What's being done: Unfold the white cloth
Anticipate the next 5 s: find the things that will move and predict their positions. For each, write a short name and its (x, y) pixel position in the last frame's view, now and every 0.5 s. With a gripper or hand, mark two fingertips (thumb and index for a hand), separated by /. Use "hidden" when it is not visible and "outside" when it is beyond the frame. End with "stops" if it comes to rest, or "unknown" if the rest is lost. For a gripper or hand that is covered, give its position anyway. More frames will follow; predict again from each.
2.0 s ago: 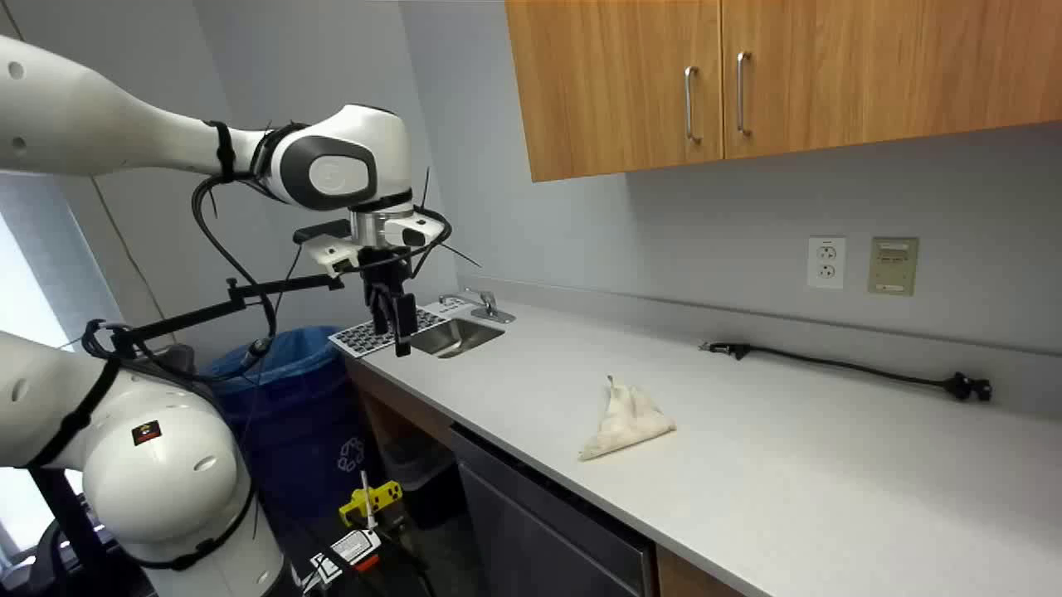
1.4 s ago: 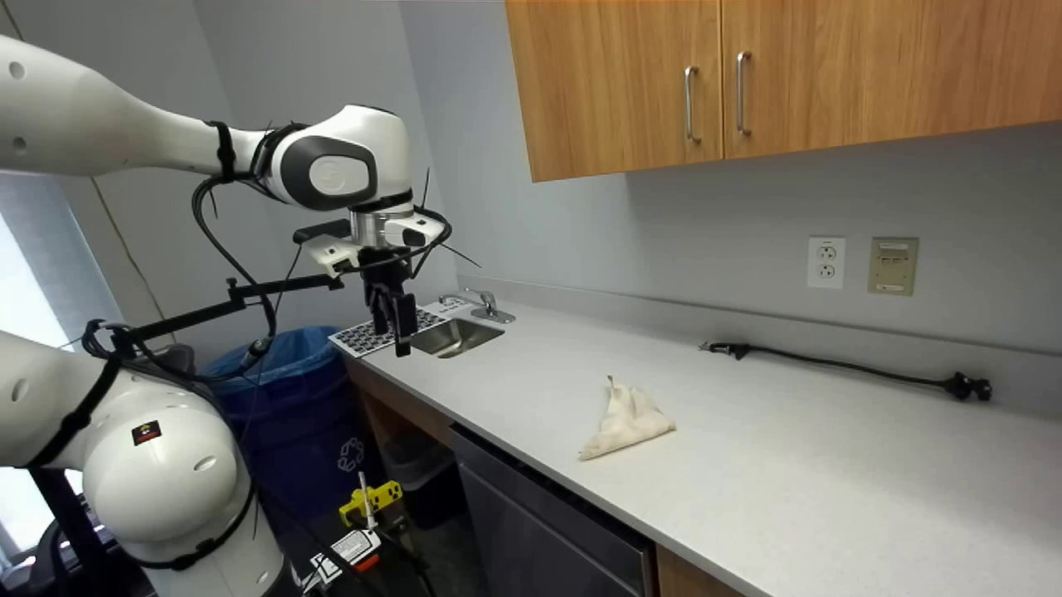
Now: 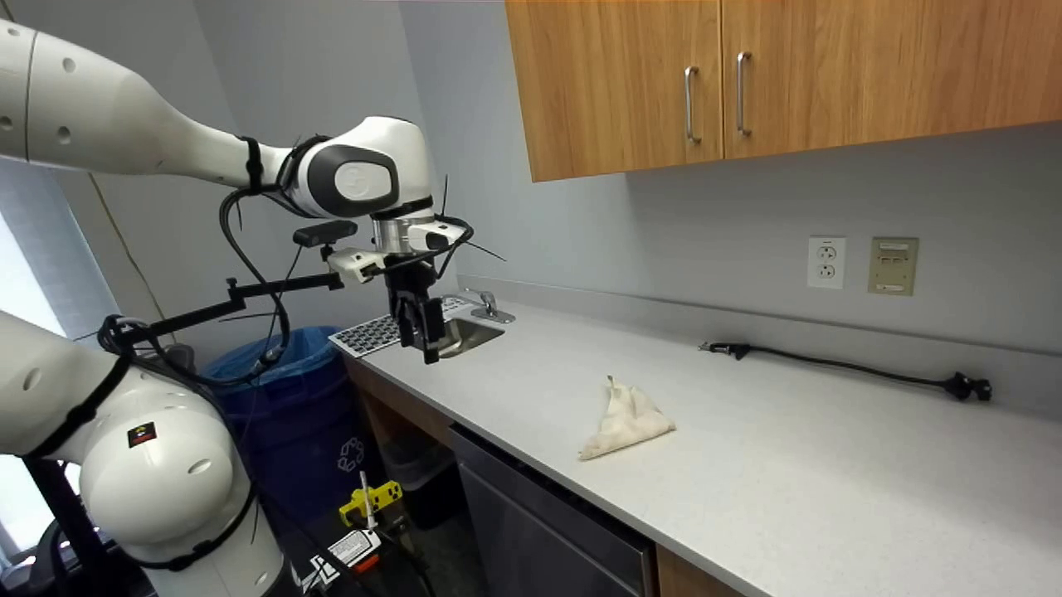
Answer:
gripper: (431, 361)/(409, 346) (496, 356)/(468, 349) (519, 355)/(490, 350) (533, 369)/(501, 363) (568, 376)/(532, 372) (593, 372)/(556, 371) (594, 387)/(556, 385) (607, 394)/(568, 395) (626, 381)/(589, 385) (635, 378)/(600, 384) (636, 386)/(617, 390)

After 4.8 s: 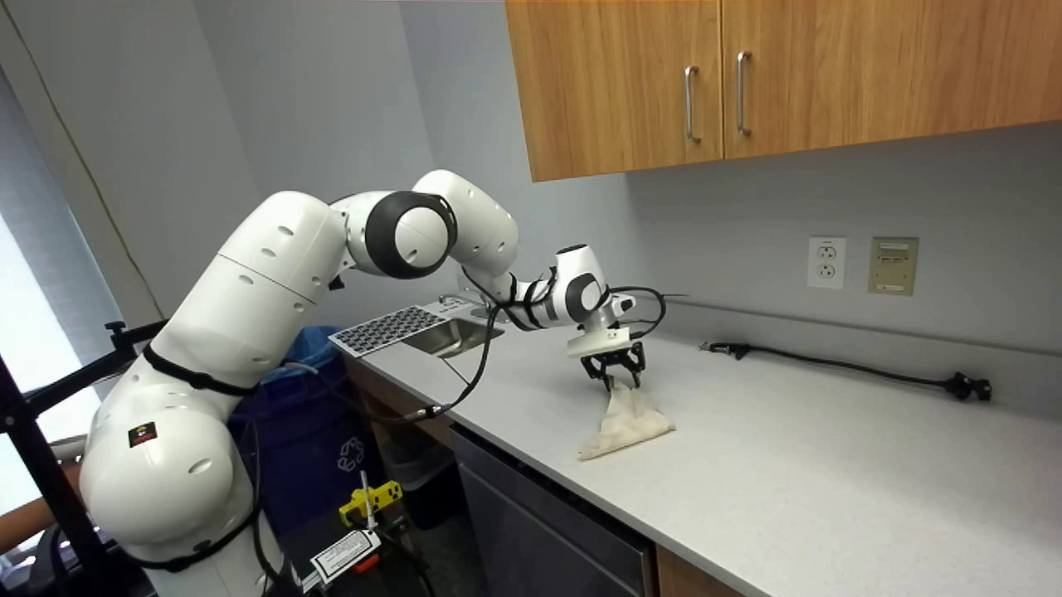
white cloth: (627, 423) (627, 421) (629, 421) (631, 420) (637, 430) (647, 450) (654, 464) stops
human hand: (76, 463)/(95, 471) (73, 427)/(77, 446) outside outside outside outside outside outside outside outside outside
gripper: (638, 384)/(611, 389) (629, 383)/(623, 384) (634, 368)/(633, 368) (653, 374)/(652, 375) (668, 385)/(666, 386) (687, 400)/(681, 404) (676, 396)/(651, 416) (630, 399)/(591, 412) (603, 427)/(559, 432) (615, 441)/(573, 446) (618, 450)/(577, 455)

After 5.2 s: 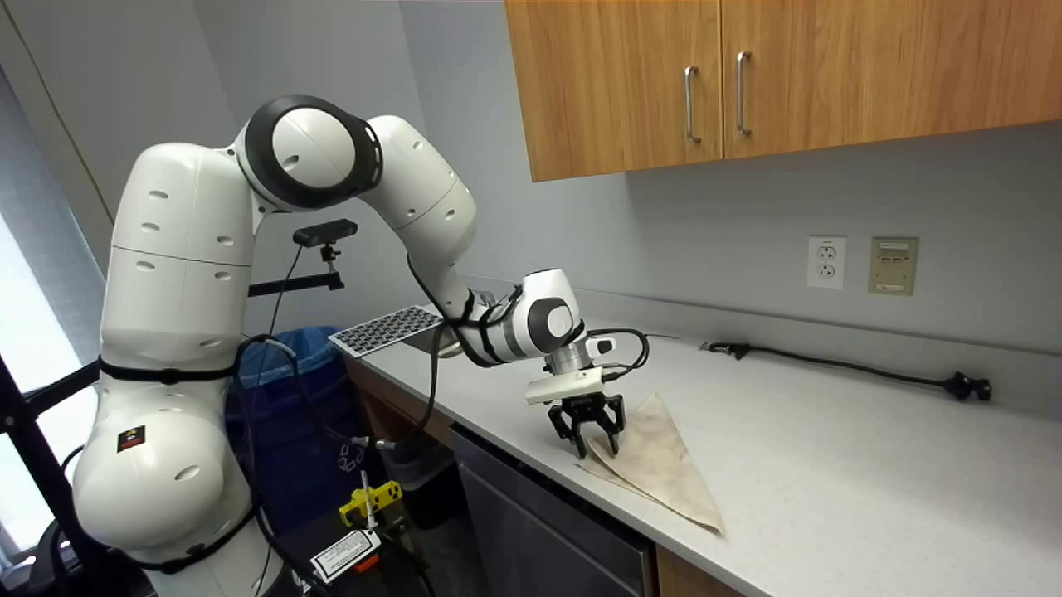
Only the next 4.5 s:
white cloth: (654, 464) (655, 464) (657, 463) (665, 461) (678, 458) (686, 458) stops
human hand: outside (8, 514)/(27, 522) (23, 523)/(45, 522) (51, 530)/(74, 528) (84, 532)/(104, 539) (97, 537)/(115, 548) (87, 547)/(105, 556) (81, 552)/(100, 561) outside outside
gripper: (616, 450)/(585, 454) (614, 445)/(608, 446) (660, 415)/(659, 415) (707, 387)/(706, 388) (729, 377)/(729, 378) (737, 365)/(725, 387) (735, 358)/(711, 397) (719, 390)/(685, 413) (707, 398)/(669, 413) (699, 402)/(660, 413)

